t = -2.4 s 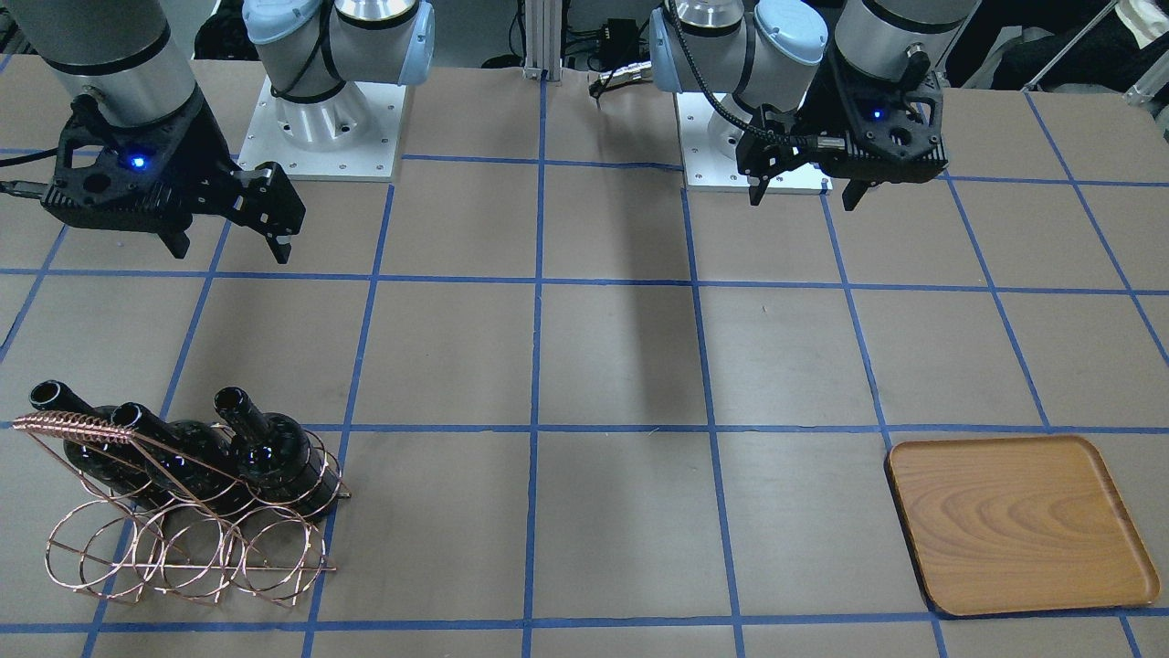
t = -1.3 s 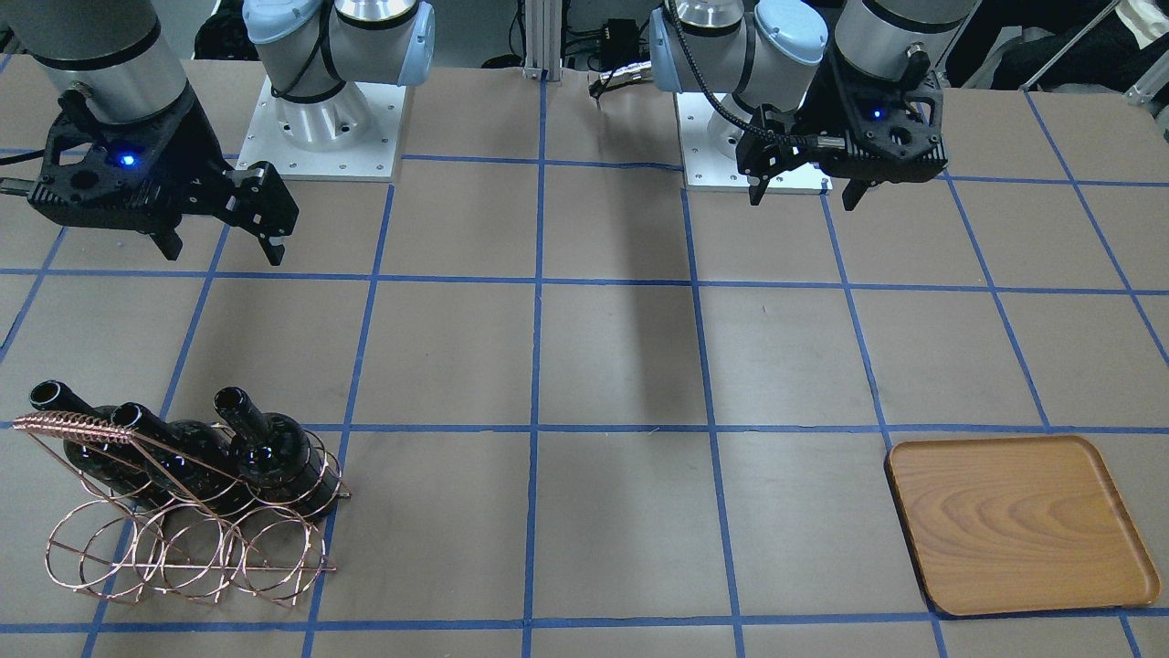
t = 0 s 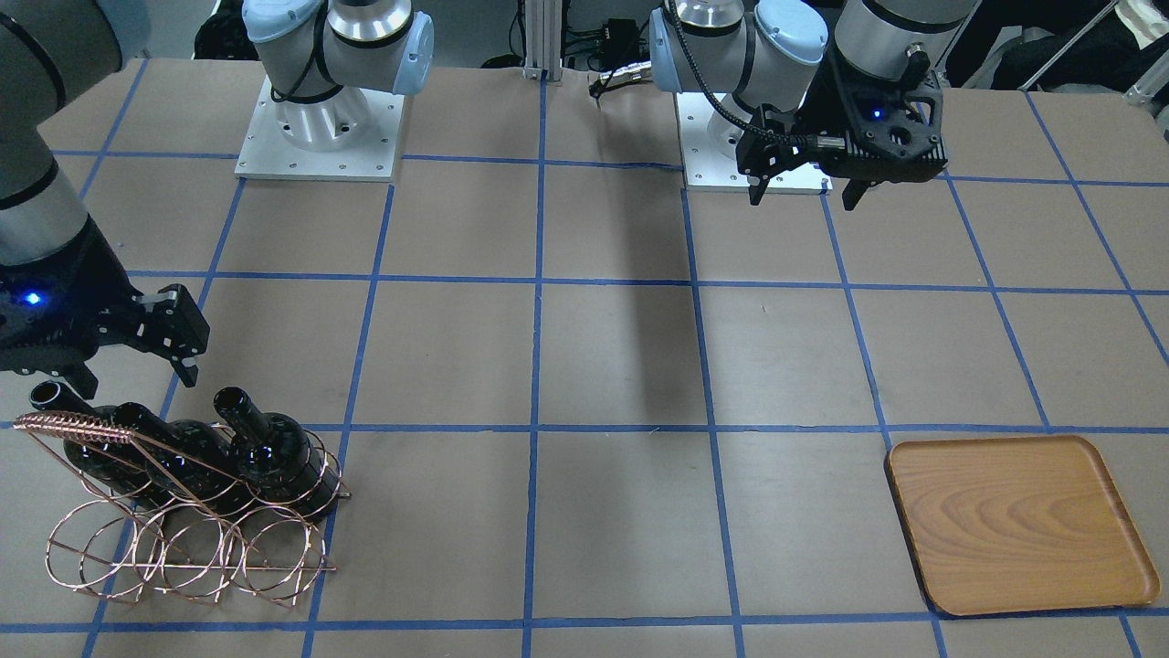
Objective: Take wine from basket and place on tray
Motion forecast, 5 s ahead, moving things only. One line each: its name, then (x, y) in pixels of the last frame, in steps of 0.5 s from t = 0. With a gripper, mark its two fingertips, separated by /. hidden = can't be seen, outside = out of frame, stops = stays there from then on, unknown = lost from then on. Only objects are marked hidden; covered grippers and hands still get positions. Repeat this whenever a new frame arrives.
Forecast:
dark wine bottle: (192, 459) (192, 459) (192, 459) (192, 459) (192, 459) (192, 459) (192, 459) (190, 455) (185, 428) (193, 381) (201, 333)
robot's right gripper: (192, 378)/(93, 389) (202, 423)/(121, 435) (188, 435)/(111, 445) (177, 433)/(113, 441) (180, 433)/(120, 441) (179, 433)/(130, 439) (175, 431)/(141, 435) (175, 426)/(140, 431) (150, 411)/(113, 415) (137, 332)/(97, 336) (147, 258)/(107, 262)

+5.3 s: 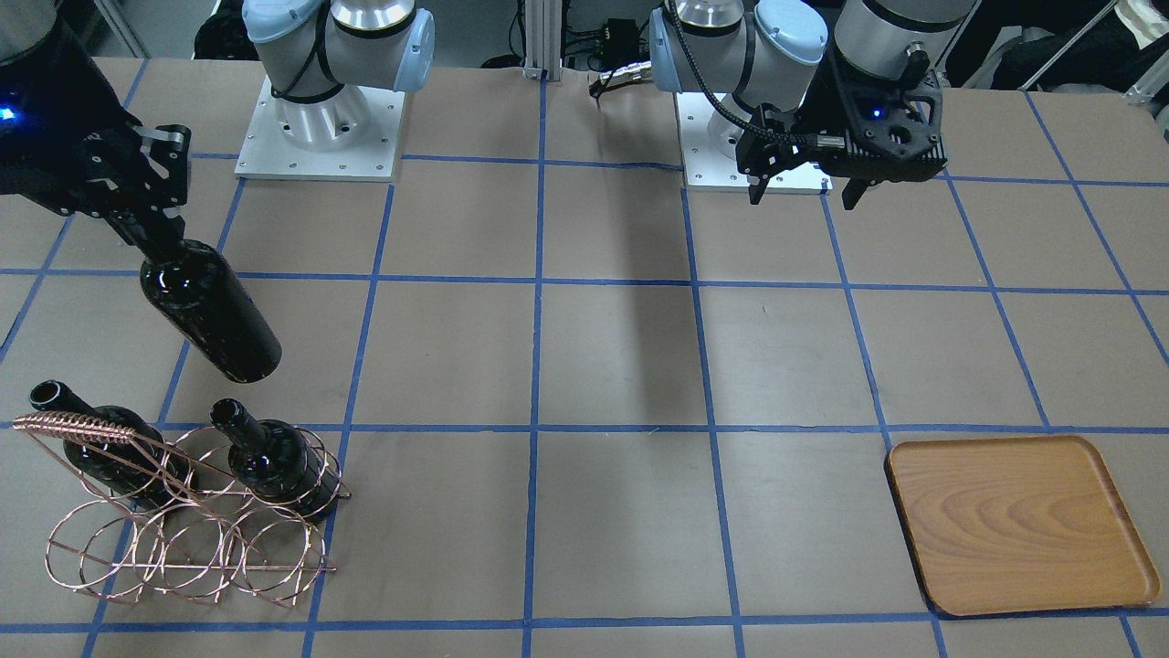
dark wine bottle: (206, 303) (333, 316) (460, 328) (543, 330) (579, 319) (595, 314) stops
robot's left gripper: (838, 207)/(754, 201) (838, 206)/(754, 201) (839, 206)/(755, 200) (841, 206)/(757, 199) (841, 206)/(756, 199) (841, 206)/(756, 200) (839, 208)/(754, 201) (808, 213)/(725, 212) (696, 246)/(614, 242) (657, 256)/(579, 252) (653, 261)/(579, 258)
robot's right gripper: (177, 238)/(139, 241) (295, 238)/(259, 240) (467, 277)/(435, 278) (564, 277)/(536, 277) (598, 274)/(571, 274) (611, 268)/(581, 267) (608, 280)/(528, 279) (484, 340)/(393, 336) (370, 354)/(270, 353) (324, 345)/(223, 346) (323, 340)/(222, 340)

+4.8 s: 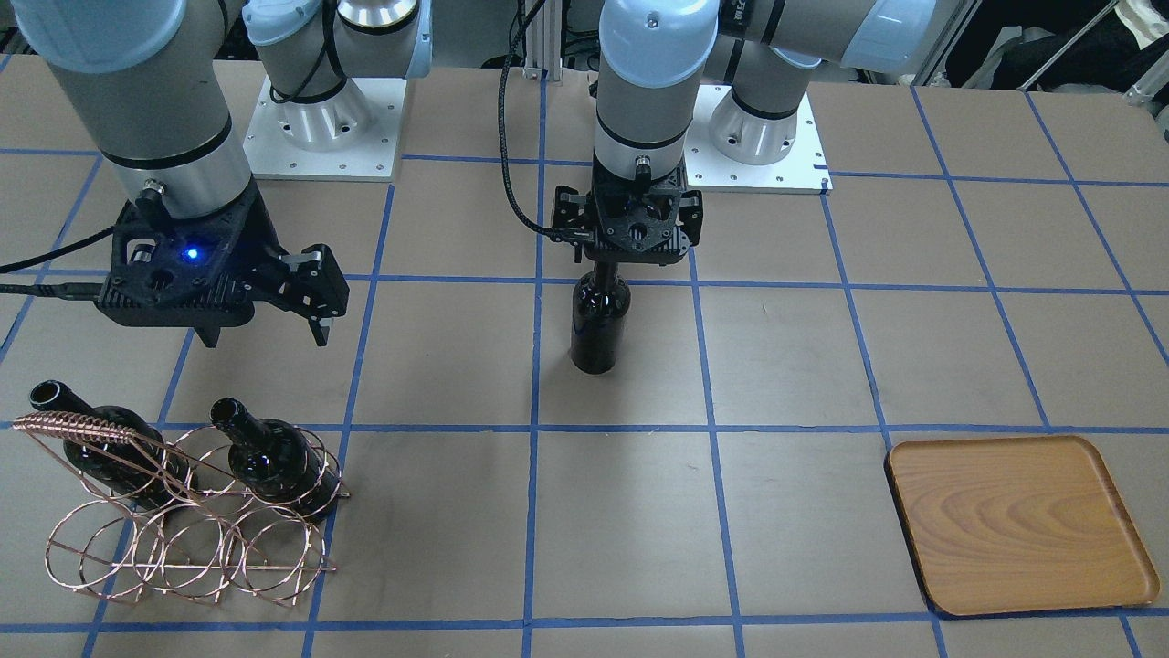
dark wine bottle: (595, 314) (595, 314) (595, 314) (595, 314) (595, 314) (613, 320) (647, 331) (683, 342) (848, 387) (976, 428) (1028, 462)
robot's left gripper: (656, 258)/(580, 254) (650, 264)/(576, 262) (644, 272)/(574, 273) (636, 274)/(579, 278) (623, 266)/(573, 269) (619, 263)/(582, 265) (619, 264)/(593, 265) (709, 276)/(679, 276) (936, 320)/(904, 314) (1057, 388)/(1025, 382) (1111, 435)/(1080, 429)
robot's right gripper: (323, 342)/(222, 343) (324, 331)/(224, 331) (336, 301)/(241, 299) (350, 275)/(258, 272) (354, 274)/(265, 268) (350, 276)/(260, 269) (348, 277)/(257, 271) (347, 278)/(256, 272) (346, 278)/(255, 272) (345, 278)/(254, 272) (337, 278)/(245, 270)

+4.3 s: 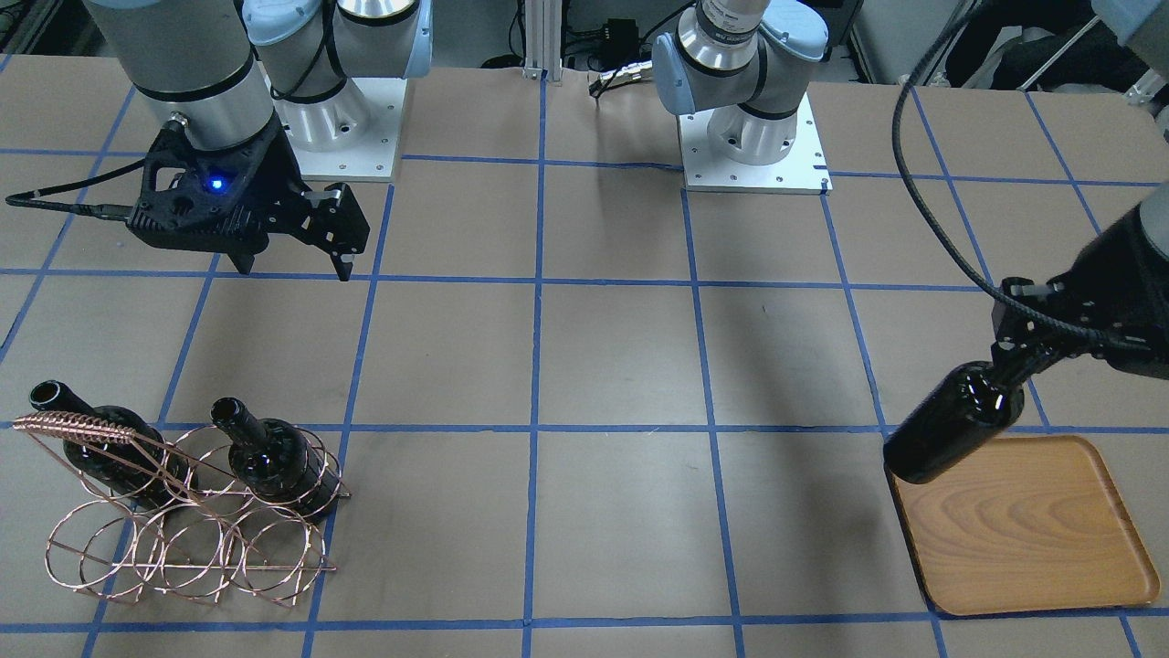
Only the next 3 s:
dark wine bottle: (959, 417) (1011, 450) (1045, 475) (1039, 479) stops
robot's left gripper: (1019, 365)/(987, 359) (1102, 422)/(1071, 415) (1115, 443)/(1085, 437) (1107, 441)/(1076, 435) (1117, 434)/(1069, 425) (1115, 379)/(1050, 367) (925, 294)/(850, 289)

